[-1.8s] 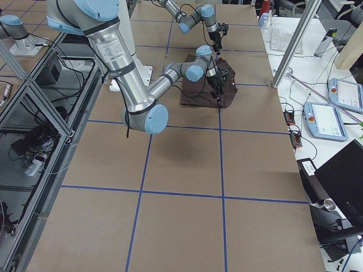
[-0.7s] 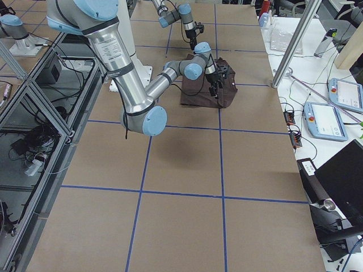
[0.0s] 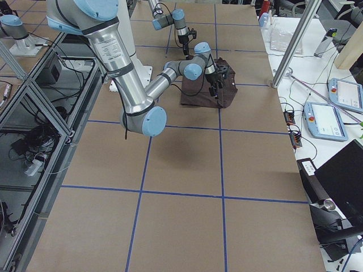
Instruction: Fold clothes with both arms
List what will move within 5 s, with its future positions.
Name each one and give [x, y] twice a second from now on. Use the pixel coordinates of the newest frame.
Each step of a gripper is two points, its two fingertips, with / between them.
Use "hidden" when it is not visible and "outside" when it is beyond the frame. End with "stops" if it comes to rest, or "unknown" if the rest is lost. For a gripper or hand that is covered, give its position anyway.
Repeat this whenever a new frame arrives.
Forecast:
dark brown T-shirt: [208, 82] [208, 80] [210, 77] [219, 74] [226, 72] [229, 71] [230, 71] [230, 71] [230, 71] [228, 72] [223, 73]
robot's left gripper: [188, 57]/[188, 60] [188, 58]/[188, 59] [205, 51]/[205, 51] [234, 52]/[234, 52] [245, 48]/[245, 48] [245, 37]/[242, 44] [243, 37]/[239, 44] [242, 38]/[239, 45] [242, 38]/[238, 45] [241, 39]/[238, 46] [239, 42]/[236, 49]
robot's right gripper: [221, 89]/[217, 99] [221, 89]/[217, 99] [220, 89]/[217, 99] [220, 88]/[217, 98] [219, 86]/[216, 96] [220, 80]/[215, 89] [215, 80]/[212, 87] [210, 83]/[207, 89] [209, 85]/[207, 90] [208, 87]/[208, 88] [206, 85]/[206, 85]

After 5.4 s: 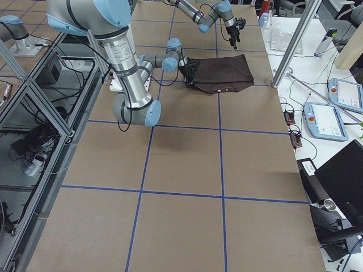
dark brown T-shirt: [220, 75] [204, 80] [201, 82] stops
robot's right gripper: [190, 85]/[190, 86] [174, 89]/[174, 90] [170, 90]/[169, 93] [167, 85]/[165, 94] [163, 80]/[165, 89] [163, 82]/[164, 89] [162, 85]/[164, 91] [163, 87]/[164, 90] [165, 87]/[165, 87] [165, 90]/[165, 90] [161, 91]/[161, 91]

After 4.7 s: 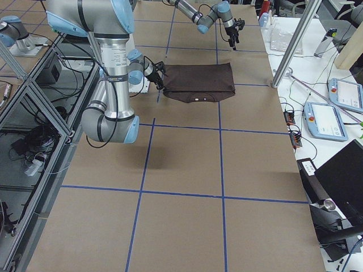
robot's left gripper: [238, 44]/[235, 50] [238, 44]/[235, 50] [238, 44]/[234, 50] [237, 44]/[234, 50] [237, 44]/[234, 51] [237, 44]/[234, 51] [237, 44]/[234, 51] [236, 45]/[233, 52] [224, 49]/[222, 54] [195, 50]/[194, 53] [175, 58]/[176, 60]
robot's right gripper: [164, 91]/[164, 91] [160, 92]/[160, 92] [160, 88]/[159, 94] [166, 86]/[167, 95] [170, 87]/[170, 95] [169, 91]/[170, 98] [174, 95]/[175, 102] [183, 93]/[183, 101] [185, 83]/[184, 94] stops

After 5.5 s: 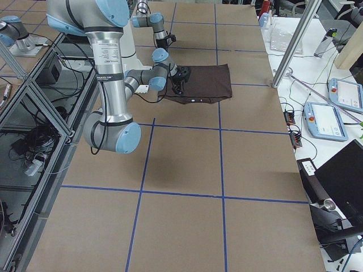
robot's right gripper: [186, 81]/[182, 93] [187, 81]/[182, 93] [187, 81]/[183, 93] [187, 81]/[183, 93] [187, 81]/[183, 93] [187, 82]/[183, 94] [185, 79]/[179, 87] [174, 86]/[168, 92] [170, 91]/[164, 97] [168, 93]/[162, 99] [167, 94]/[162, 99]

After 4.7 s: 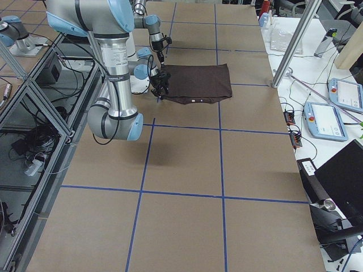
dark brown T-shirt: [196, 84] [196, 84] [196, 83] [196, 82] [194, 81] [189, 81] [184, 81] [185, 82] [187, 82] stops
robot's left gripper: [163, 68]/[163, 68] [163, 68]/[163, 68] [163, 68]/[163, 68] [163, 66]/[163, 66] [158, 52]/[158, 52] [159, 40]/[159, 40] [181, 48]/[181, 48] [193, 57]/[193, 58] [197, 60]/[197, 61] [198, 61]/[198, 61] [200, 61]/[200, 61]
robot's right gripper: [167, 93]/[162, 99] [167, 94]/[163, 99] [166, 96]/[165, 97] [167, 93]/[166, 94] [163, 77]/[163, 78] [161, 72]/[161, 72] [182, 77]/[182, 77] [198, 84]/[197, 85] [201, 88]/[200, 89] stops

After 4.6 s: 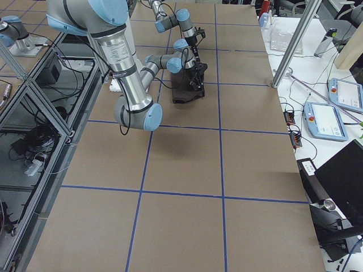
robot's left gripper: [198, 61]/[198, 61] [200, 62]/[200, 62] [203, 57]/[202, 61] [204, 53]/[203, 59] [204, 53]/[203, 58] [203, 52]/[202, 57] [203, 52]/[202, 57] [203, 54]/[202, 60] [203, 60]/[203, 66] [203, 60]/[203, 67] [209, 56]/[208, 63]
robot's right gripper: [202, 89]/[201, 89] [203, 89]/[202, 90] [201, 81]/[198, 88] [191, 78]/[188, 87] [191, 83]/[189, 91] [199, 84]/[197, 91] [217, 86]/[215, 94] [228, 83]/[225, 92] stops

